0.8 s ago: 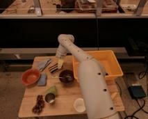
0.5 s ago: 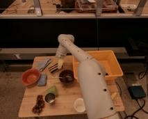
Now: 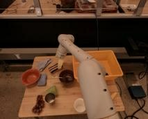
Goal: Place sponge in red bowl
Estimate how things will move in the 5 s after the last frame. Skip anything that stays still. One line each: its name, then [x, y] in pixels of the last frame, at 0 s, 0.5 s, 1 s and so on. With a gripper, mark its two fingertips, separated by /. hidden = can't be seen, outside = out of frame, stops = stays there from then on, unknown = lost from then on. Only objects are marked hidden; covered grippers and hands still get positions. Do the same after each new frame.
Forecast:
robot's right gripper: [58, 68]/[56, 58] [58, 68]/[56, 58] [58, 68]/[56, 58] [58, 67]/[55, 57] [51, 65]/[52, 53] [48, 68]/[49, 57] [45, 75]/[46, 63] [44, 78]/[44, 66] [44, 79]/[44, 66] [42, 84]/[42, 71] [41, 86]/[42, 74]

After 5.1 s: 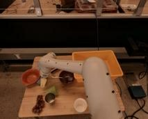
blue sponge: [41, 79] [42, 77] [42, 75] [43, 73] [42, 71] [41, 68] [38, 67] [32, 67] [28, 68] [29, 71] [32, 78]
robot's right gripper: [42, 86]/[43, 74] [43, 86]/[45, 73] [43, 83]/[45, 76] [45, 78]/[45, 77] [44, 74]/[44, 73] [42, 71]/[43, 70] [40, 68]/[40, 67] [32, 70]/[32, 66] [29, 75]/[29, 63] [30, 77]/[30, 64] [31, 77]/[30, 65]

